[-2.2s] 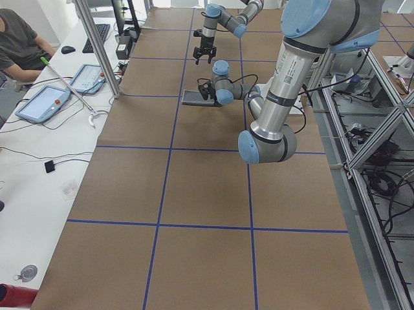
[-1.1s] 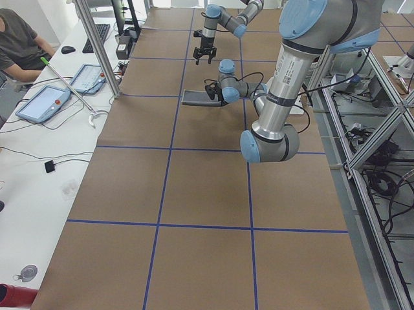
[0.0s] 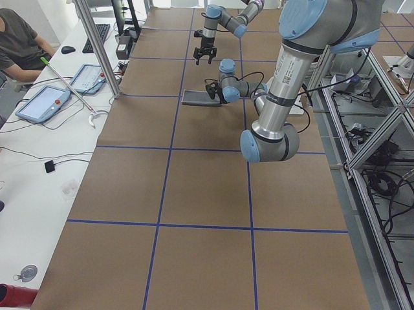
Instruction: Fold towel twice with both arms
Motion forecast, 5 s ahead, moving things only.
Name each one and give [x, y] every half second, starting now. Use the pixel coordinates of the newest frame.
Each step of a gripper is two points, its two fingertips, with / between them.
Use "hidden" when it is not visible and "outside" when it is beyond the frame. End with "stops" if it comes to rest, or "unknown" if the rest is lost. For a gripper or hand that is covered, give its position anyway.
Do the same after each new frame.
grey towel: [201, 98] [201, 98] [200, 98] [199, 98] [195, 97] [192, 96] [189, 97] [186, 97] stops
robot's left gripper: [221, 103]/[221, 103] [221, 101]/[221, 101] [220, 95]/[220, 95] [212, 91]/[212, 91] [203, 88]/[203, 88] [190, 87]/[190, 87] [184, 88]/[184, 88] [176, 90]/[175, 89] [174, 90]/[168, 79] [174, 86]/[167, 73] [185, 95]/[178, 81]
robot's right gripper: [198, 66]/[209, 65] [198, 66]/[209, 65] [199, 66]/[210, 64] [199, 63]/[210, 62] [199, 61]/[210, 59] [200, 61]/[210, 58] [200, 60]/[210, 58] [200, 60]/[210, 58] [200, 61]/[210, 58] [196, 64]/[207, 62] [184, 75]/[195, 73]

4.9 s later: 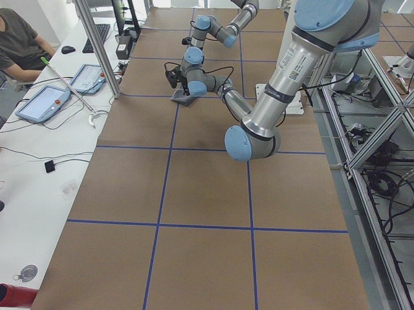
robot's right gripper: [186, 73]/[197, 71] [178, 81]/[189, 80] [177, 86]/[188, 85] [176, 88]/[184, 87] [176, 89]/[183, 89] [175, 90]/[183, 90] [175, 91]/[183, 90] [177, 91]/[181, 91] [179, 91]/[179, 91] [181, 88]/[181, 88] [180, 88]/[183, 88]

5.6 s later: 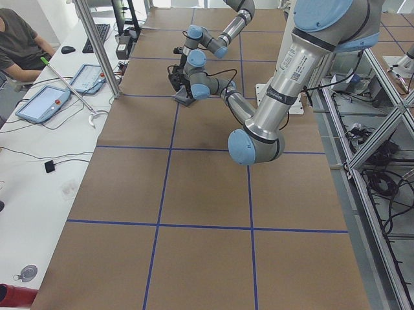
robot's left gripper: [188, 97]/[180, 84] [181, 91]/[174, 78] [184, 92]/[177, 80] [184, 94]/[178, 82] [184, 98]/[178, 85] [187, 103]/[181, 91] [190, 104]/[183, 92] [189, 100]/[182, 87] [188, 99]/[181, 87] [187, 97]/[180, 85] [186, 95]/[179, 83]
robot's right gripper: [176, 83]/[187, 82] [173, 66]/[184, 65] [172, 58]/[182, 57] [173, 57]/[183, 56] [173, 56]/[183, 56] [173, 56]/[183, 55] [173, 56]/[183, 56] [174, 57]/[184, 56] [176, 68]/[185, 67] [173, 62]/[183, 62] [171, 55]/[180, 54]

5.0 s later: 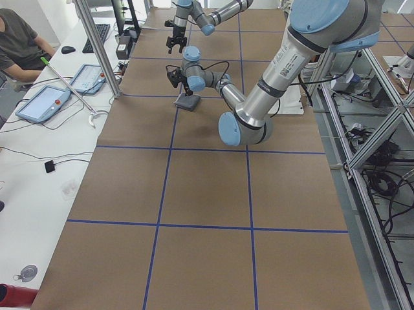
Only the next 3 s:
robot's left gripper: [186, 95]/[179, 83] [189, 101]/[185, 88] [179, 120]/[182, 108] [166, 149]/[173, 135] [164, 167]/[170, 150] [166, 173]/[173, 155] [166, 173]/[173, 154]
robot's right gripper: [170, 54]/[180, 53] [170, 40]/[177, 38] [174, 26]/[178, 22] [182, 11]/[182, 5] [191, 8]/[191, 2] [197, 10]/[197, 5] [208, 10]/[208, 5]

